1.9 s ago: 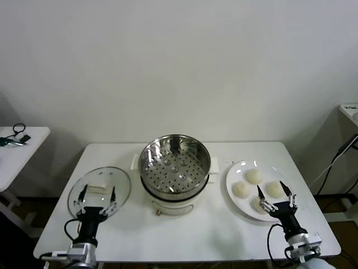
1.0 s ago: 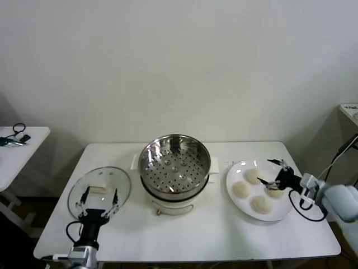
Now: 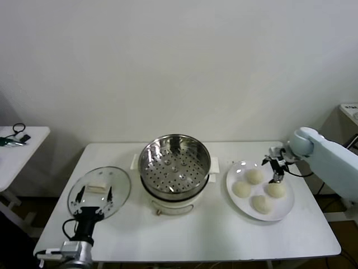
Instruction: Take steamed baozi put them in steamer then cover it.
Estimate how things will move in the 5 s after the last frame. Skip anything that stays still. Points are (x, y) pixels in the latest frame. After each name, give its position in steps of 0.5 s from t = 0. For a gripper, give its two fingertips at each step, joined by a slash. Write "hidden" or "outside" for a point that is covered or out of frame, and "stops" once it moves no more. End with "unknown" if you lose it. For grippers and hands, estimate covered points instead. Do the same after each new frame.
white baozi: (255, 176) (255, 176) (255, 176) (254, 175) (246, 158) (222, 150) (195, 144) (178, 146) (178, 153) stops
robot's left gripper: (83, 186)/(109, 187) (83, 187)/(109, 187) (83, 189)/(108, 188) (83, 191)/(108, 190) (82, 191)/(108, 191) (84, 193)/(110, 192) (84, 191)/(110, 191) (82, 190)/(108, 190) (80, 191)/(106, 191) stops
robot's right gripper: (262, 165)/(268, 183) (255, 168)/(262, 184) (255, 171)/(261, 186) (255, 169)/(260, 182) (241, 149)/(250, 161) (207, 124)/(221, 132) (176, 134)/(193, 136) (170, 149)/(187, 147) (170, 156)/(188, 153) (169, 152)/(189, 151) (182, 139)/(203, 145)

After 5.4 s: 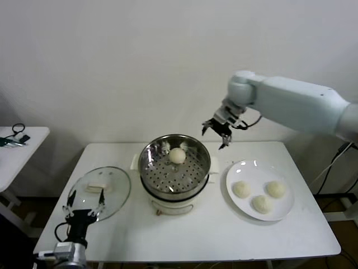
white baozi: (242, 189) (242, 189) (242, 189) (242, 189) (242, 189) (242, 188) (225, 163) (209, 139) (182, 140) (164, 160) (161, 170)
robot's left gripper: (74, 190)/(101, 189) (71, 191)/(98, 189) (69, 191)/(97, 189) (69, 193)/(96, 190) (69, 194)/(96, 191) (70, 194)/(97, 191) (73, 194)/(100, 192) (78, 194)/(104, 192) (78, 197)/(104, 196) (73, 199)/(100, 198) (72, 198)/(99, 197)
robot's right gripper: (213, 136)/(226, 153) (240, 156)/(246, 174) (245, 171)/(250, 189) (243, 180)/(248, 198) (242, 182)/(246, 198) (243, 181)/(247, 195) (240, 155)/(243, 169) (214, 125)/(216, 139) (177, 133)/(180, 148) (162, 158)/(165, 173) (162, 163)/(166, 181)

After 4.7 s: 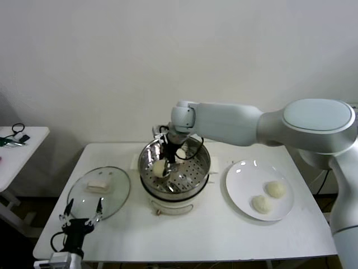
white baozi: (262, 204) (262, 204) (262, 204) (262, 204) (262, 204) (262, 204) (262, 204) (260, 202) (251, 173) (222, 147) (193, 156)
robot's right gripper: (162, 162)/(166, 177) (162, 161)/(167, 179) (188, 145)/(195, 164) (232, 154)/(240, 174) (260, 182)/(268, 202) (263, 195)/(271, 215) (261, 197)/(269, 214) (259, 195)/(266, 211) (247, 162)/(260, 174) (212, 136)/(229, 143) (178, 159)/(196, 160)

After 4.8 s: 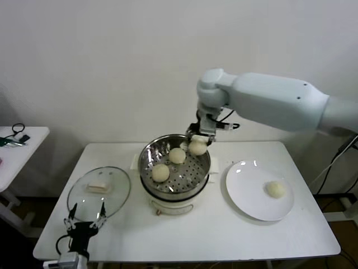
white baozi: (197, 147) (185, 170) (180, 183) stops
white baozi: (276, 189) (276, 189) (276, 189) (276, 189) (276, 189) (276, 189) (276, 189) (275, 189) (275, 189) (275, 187) (262, 167)
robot's left gripper: (76, 203)/(102, 202) (72, 207)/(99, 205) (72, 208)/(98, 206) (70, 210)/(97, 207) (68, 207)/(95, 205) (68, 206)/(95, 204) (67, 207)/(94, 204) (65, 210)/(92, 207) stops
robot's right gripper: (188, 146)/(206, 149) (173, 175)/(191, 174) (171, 184)/(192, 183) (170, 176)/(193, 176) (191, 147)/(211, 158) (238, 144)/(248, 163) (266, 167)/(273, 186) (276, 177)/(282, 195) (274, 180)/(281, 198) (275, 183)/(280, 197) (264, 164)/(268, 178)

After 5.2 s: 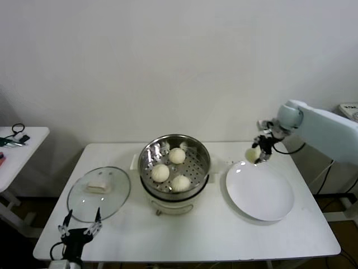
white baozi: (253, 155) (218, 140) (200, 147) (194, 159) (194, 165) stops
robot's left gripper: (70, 209)/(97, 207) (80, 202)/(106, 201) (82, 200)/(108, 200) (81, 202)/(107, 202) (82, 202)/(108, 201) (81, 202)/(107, 202) (74, 200)/(101, 199) (71, 198)/(98, 198) (69, 195)/(97, 197) (76, 186)/(99, 196) (95, 183)/(104, 198)
robot's right gripper: (252, 149)/(255, 163) (217, 132)/(220, 146) (199, 142)/(201, 156) (195, 155)/(197, 169) (196, 157)/(199, 174) (194, 151)/(198, 168) (192, 129)/(195, 149) (200, 115)/(194, 135) (225, 115)/(211, 131) (254, 133)/(234, 142) (268, 158)/(247, 164)

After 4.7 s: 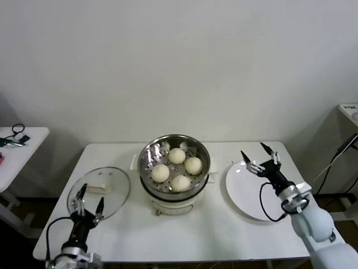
glass lid with cream handle: (99, 194) (99, 194) (99, 194) (99, 194) (99, 193) (97, 192) (92, 188) (84, 181) (89, 173) (117, 164) (139, 158)
robot's left gripper: (85, 184)/(102, 197) (98, 184)/(103, 198) (95, 177)/(97, 191) (95, 171)/(98, 184) (96, 169)/(99, 180) (98, 173)/(99, 176) (95, 171)/(96, 172) (84, 166)/(85, 167) (80, 151)/(81, 152) (112, 142)/(113, 143) (149, 135)/(149, 137)
robot's right gripper: (261, 144)/(241, 152) (270, 163)/(250, 170) (275, 170)/(254, 175) (276, 172)/(255, 178) (275, 174)/(254, 180) (274, 174)/(254, 180) (275, 174)/(254, 180) (272, 172)/(252, 178) (268, 170)/(248, 177) (262, 167)/(243, 174) (264, 169)/(245, 175)

